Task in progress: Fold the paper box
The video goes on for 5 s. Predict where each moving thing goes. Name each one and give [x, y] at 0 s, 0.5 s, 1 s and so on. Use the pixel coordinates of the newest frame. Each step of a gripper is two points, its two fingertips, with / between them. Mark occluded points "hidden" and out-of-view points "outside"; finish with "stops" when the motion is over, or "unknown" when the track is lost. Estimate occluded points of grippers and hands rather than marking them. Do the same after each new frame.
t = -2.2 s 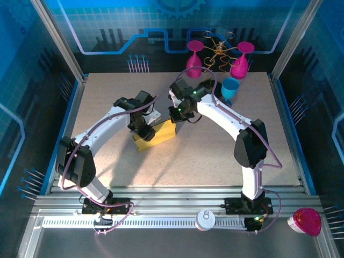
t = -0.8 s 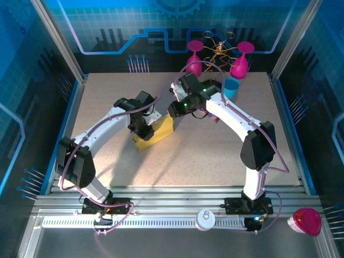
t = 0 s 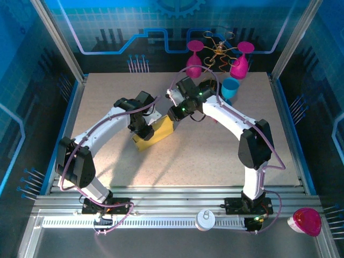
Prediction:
robot's left gripper: [144, 133]/[148, 137] [143, 132]/[148, 137] [143, 132]/[148, 137] [143, 132]/[148, 136] [143, 132]/[148, 136] [141, 128]/[151, 136] [132, 137]/[141, 139] [126, 142]/[135, 144] [129, 138]/[135, 139] [132, 138]/[134, 138] [132, 138]/[134, 138]
robot's right gripper: [170, 117]/[173, 116] [172, 116]/[181, 117] [168, 109]/[175, 125] [166, 109]/[170, 121] [166, 113]/[170, 122] stops

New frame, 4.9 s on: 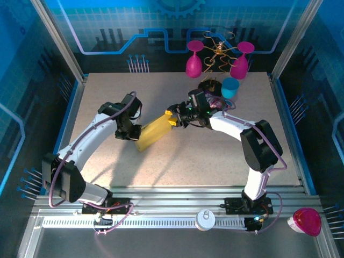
robot's left gripper: [132, 138]/[134, 138] [135, 139]/[135, 139] [136, 138]/[137, 138] [137, 139]/[137, 139] [136, 140]/[136, 140] [138, 138]/[138, 138] [139, 137]/[139, 137] [139, 136]/[139, 136] [139, 133]/[139, 133] [138, 131]/[139, 131] [139, 130]/[139, 130]
robot's right gripper: [166, 114]/[169, 120] [165, 113]/[169, 120] [165, 113]/[168, 120] [163, 115]/[167, 124] [161, 117]/[164, 124] [155, 120]/[160, 127] [155, 120]/[160, 127] [155, 121]/[159, 128] [154, 118]/[158, 125] stops

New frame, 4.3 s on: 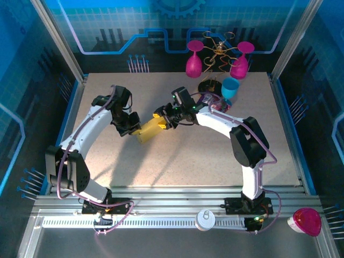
robot's left gripper: [139, 131]/[139, 131] [138, 130]/[139, 130] [139, 129]/[139, 129] [139, 130]/[139, 129] [136, 131]/[139, 129] [137, 132]/[141, 129] [136, 133]/[139, 131] [137, 132]/[139, 131] [138, 132]/[138, 132] [137, 132]/[139, 131] [134, 126]/[141, 120]

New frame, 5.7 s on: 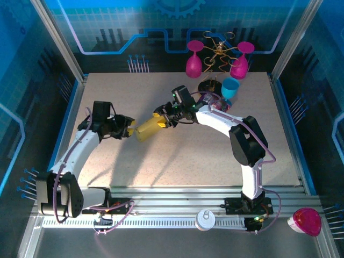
robot's left gripper: [133, 129]/[135, 124] [134, 130]/[135, 123] [135, 132]/[136, 125] [135, 129]/[136, 124] [136, 130]/[137, 126] [137, 129]/[137, 126] [132, 132]/[134, 126] [135, 135]/[141, 130] [134, 130]/[141, 127] [135, 130]/[139, 129] [135, 129]/[138, 128]

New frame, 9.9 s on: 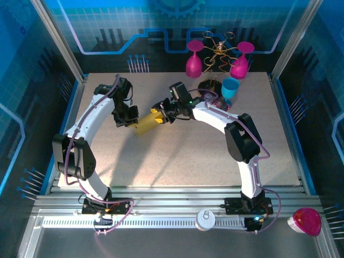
robot's left gripper: [135, 125]/[135, 125] [134, 126]/[135, 126] [135, 128]/[135, 128] [127, 127]/[134, 120] [136, 129]/[138, 121] [133, 128]/[133, 122] [134, 126]/[133, 120] [134, 126]/[134, 122] [134, 123]/[134, 123] stops
robot's right gripper: [152, 113]/[155, 119] [152, 113]/[155, 119] [152, 113]/[155, 119] [152, 113]/[155, 119] [152, 112]/[155, 118] [152, 112]/[155, 117] [151, 111]/[154, 116] [151, 112]/[153, 116] [151, 111]/[153, 115] [151, 110]/[156, 118] [162, 97]/[167, 106]

